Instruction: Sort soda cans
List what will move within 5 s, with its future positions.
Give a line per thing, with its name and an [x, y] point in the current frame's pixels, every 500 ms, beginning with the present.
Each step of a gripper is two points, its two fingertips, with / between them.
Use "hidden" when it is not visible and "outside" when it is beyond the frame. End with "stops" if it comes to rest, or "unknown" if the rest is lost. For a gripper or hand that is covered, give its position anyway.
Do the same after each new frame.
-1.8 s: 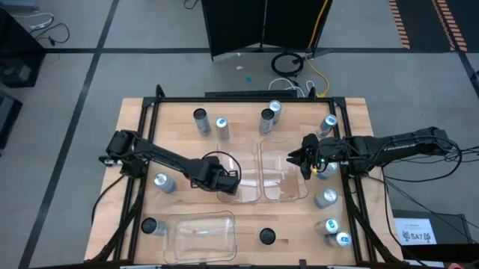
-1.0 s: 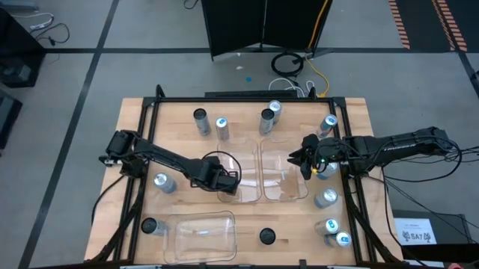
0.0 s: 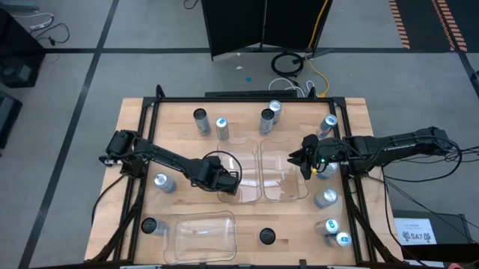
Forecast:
clear plastic bin: [200, 237] [200, 237] [200, 237] [200, 237] [200, 237] [200, 237] [201, 238] [202, 241] [203, 240] [205, 219] [202, 183]
robot's left gripper: [217, 178]/[224, 178] [217, 178]/[224, 178] [213, 188]/[219, 190] [210, 198]/[215, 203] [210, 206]/[212, 213] [210, 213]/[211, 220] [210, 217]/[210, 217] [210, 220]/[210, 220] [207, 215]/[207, 216] [210, 187]/[210, 187] [193, 158]/[194, 158]

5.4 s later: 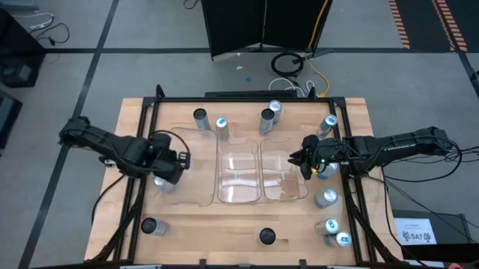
robot's left gripper: [176, 156]/[176, 156] [176, 157]/[176, 157] [178, 160]/[178, 160] [179, 161]/[179, 161] [180, 164]/[180, 164] [180, 163]/[181, 162] [179, 163]/[181, 162] [177, 161]/[183, 161] [179, 150]/[184, 153] [180, 160]/[183, 164] [183, 147]/[186, 152]
robot's right gripper: [288, 160]/[289, 156] [287, 159]/[288, 156] [287, 160]/[288, 156] [287, 160]/[288, 156] [287, 160]/[288, 156] [287, 160]/[288, 156] [287, 160]/[288, 156] [287, 160]/[288, 156] [285, 158]/[286, 154] [283, 157]/[284, 153] [283, 147]/[285, 143]

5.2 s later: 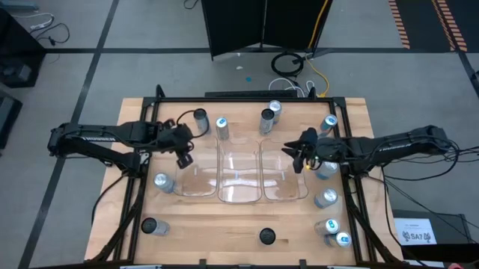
robot's left gripper: [190, 140]/[193, 145] [204, 131]/[207, 137] [208, 123]/[211, 128] [207, 123]/[211, 128] [204, 118]/[215, 133] [204, 117]/[216, 132] [192, 97]/[206, 102] [195, 101]/[208, 105] [196, 108]/[209, 113] [195, 113]/[207, 119] [194, 115]/[206, 121]

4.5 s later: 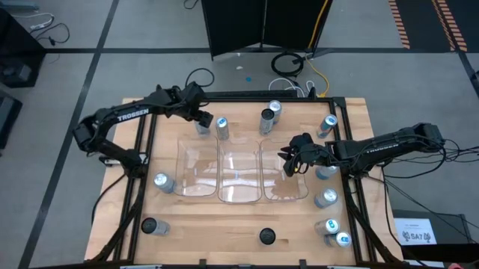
black-topped silver can: [202, 122] [202, 122] [202, 123] [201, 120] [198, 114] [199, 134] [188, 145] stops
robot's left gripper: [195, 113]/[207, 119] [194, 115]/[206, 121] [195, 115]/[205, 120] [193, 112]/[204, 117] [188, 106]/[198, 111] [188, 124]/[197, 130] [178, 137]/[188, 142] [180, 140]/[192, 145] [182, 138]/[195, 143] [183, 134]/[196, 140] [182, 133]/[196, 138]

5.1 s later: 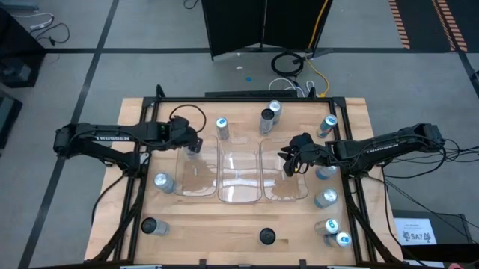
black-topped silver can: [155, 226] [155, 226] [155, 226] [155, 226] [155, 226] hidden hidden hidden hidden hidden [177, 196]
robot's left gripper: [182, 132]/[196, 137] [181, 129]/[197, 136] [185, 130]/[201, 139] [184, 123]/[199, 133] [165, 176]/[182, 184] [151, 199]/[170, 208] [147, 213]/[166, 221] [143, 217]/[162, 226] [146, 223]/[160, 230] [146, 219]/[159, 225] [159, 199]/[170, 205]

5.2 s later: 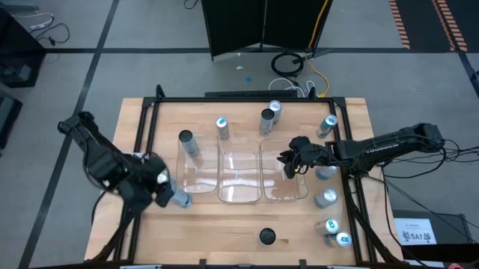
clear plastic bin: [198, 163] [198, 151] [198, 143] stops
black-topped silver can: [189, 143] [190, 132] [189, 126] stops
black-topped silver can: [177, 196] [186, 180] [196, 165] [200, 151] [205, 137] [206, 126] stops
robot's left gripper: [165, 184]/[175, 192] [173, 168]/[183, 176] [184, 153]/[192, 161] [187, 136]/[196, 143] [201, 122]/[210, 131] [201, 113]/[210, 121] [202, 114]/[211, 122] [201, 113]/[211, 121] [195, 110]/[209, 121] [196, 119]/[207, 134] [201, 151]/[208, 166]

